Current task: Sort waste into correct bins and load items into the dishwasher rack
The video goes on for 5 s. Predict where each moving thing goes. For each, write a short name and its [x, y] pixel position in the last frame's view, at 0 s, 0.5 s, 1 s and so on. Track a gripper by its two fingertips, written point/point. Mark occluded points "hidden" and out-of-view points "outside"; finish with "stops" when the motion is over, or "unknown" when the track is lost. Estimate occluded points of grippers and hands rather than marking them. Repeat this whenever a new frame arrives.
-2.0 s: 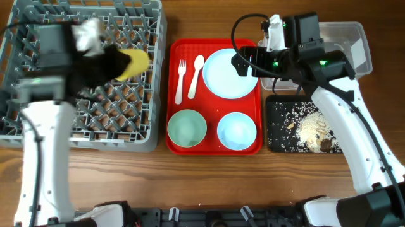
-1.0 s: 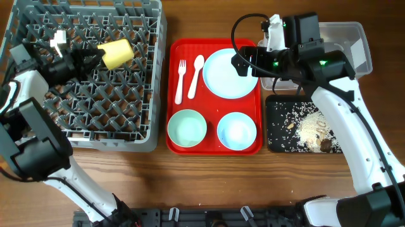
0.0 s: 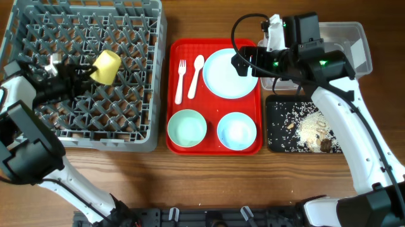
yellow cup: [106, 67] [105, 73] [105, 73] [105, 73] [104, 75] stops
robot's left gripper: [98, 76]/[97, 69] [80, 63]/[85, 52] [170, 66]/[180, 65] [136, 53]/[136, 53] [110, 60]/[110, 60] [95, 78]/[103, 72] [164, 58]/[171, 56] [180, 69]/[188, 69] [173, 77]/[180, 76] [176, 81]/[183, 80] [180, 75]/[181, 75]

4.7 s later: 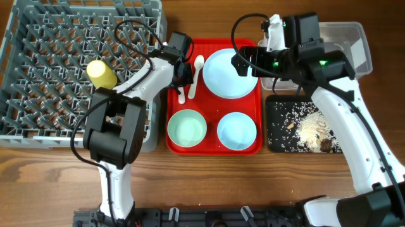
white plastic fork: [180, 81] hidden [144, 62] [149, 76] stops
white plastic spoon: [196, 76] [196, 76] [196, 76] [196, 76] [196, 76] [196, 76] [196, 76] [196, 75] hidden [143, 62] hidden
robot's left gripper: [179, 81]/[181, 80] [172, 48]/[174, 48] [140, 55]/[142, 54] [136, 60]/[150, 59] [185, 62]/[194, 62] [191, 78]/[202, 78] [190, 84]/[199, 85] [191, 79]/[191, 79] [140, 54]/[142, 54] [139, 67]/[142, 67] [135, 68]/[146, 67]

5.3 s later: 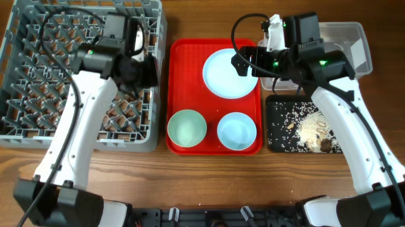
green bowl: [187, 128] [187, 128] [187, 128] [187, 128] [187, 128] [187, 128] [187, 128] [187, 128] [187, 128] [187, 123] [188, 115]
robot's left gripper: [145, 79]/[158, 76] [199, 131]/[207, 133] [202, 130]/[209, 132] [200, 134]/[203, 135] [199, 129]/[203, 130] [201, 133]/[203, 134] [201, 133]/[204, 134] [202, 132]/[203, 132] [201, 132]/[203, 132] [202, 132]/[202, 132] [208, 120]/[208, 120]

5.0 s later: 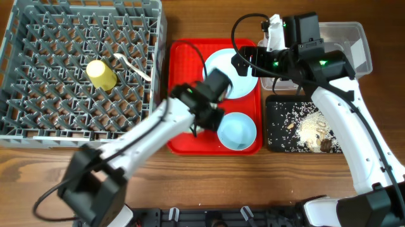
green bowl: [188, 115] [164, 73] [140, 31] [153, 37] [138, 36] [136, 40] [137, 40] [134, 66] stops
robot's left gripper: [208, 120]/[208, 120] [131, 23]/[131, 23] [134, 27]/[134, 27] [147, 34]/[147, 34] [139, 39]/[139, 39] [137, 41]/[136, 40] [128, 33]/[123, 24] [123, 20]/[120, 15] [97, 1]/outside [89, 20]/[105, 12] [149, 61]/[158, 60]

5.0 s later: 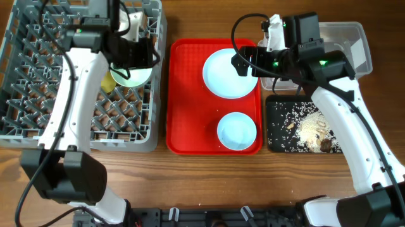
white plastic fork: [152, 77] [152, 77] [152, 77] [152, 77] [152, 77] [152, 77] [152, 78] [150, 82] [149, 86] stops
green bowl: [131, 67] [131, 67] [131, 68] [137, 61] [138, 29] [146, 26] [141, 33] [138, 38] [138, 43] hidden hidden
robot's left gripper: [149, 61]/[158, 60] [149, 69]/[157, 70] [148, 72]/[152, 73] [155, 65]/[155, 65] [138, 25]/[138, 25] [148, 25]/[148, 24] [140, 42]/[140, 35] [130, 44]/[134, 29] [124, 38]/[127, 30] [142, 67]/[162, 69] [146, 79]/[156, 80]

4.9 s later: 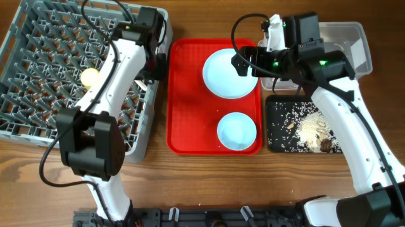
light blue bowl: [237, 131] [237, 131] [237, 131] [237, 131] [237, 131] [234, 132] [215, 127] [200, 123] stops
robot's left gripper: [143, 76]/[156, 76] [153, 70]/[153, 70] [148, 75]/[160, 74] [158, 52]/[173, 49] [221, 120]/[232, 122] [215, 129]/[221, 130] [193, 122]/[197, 123] [194, 107]/[200, 108] [217, 129]/[226, 133] [217, 129]/[218, 130] [213, 129]/[213, 129]

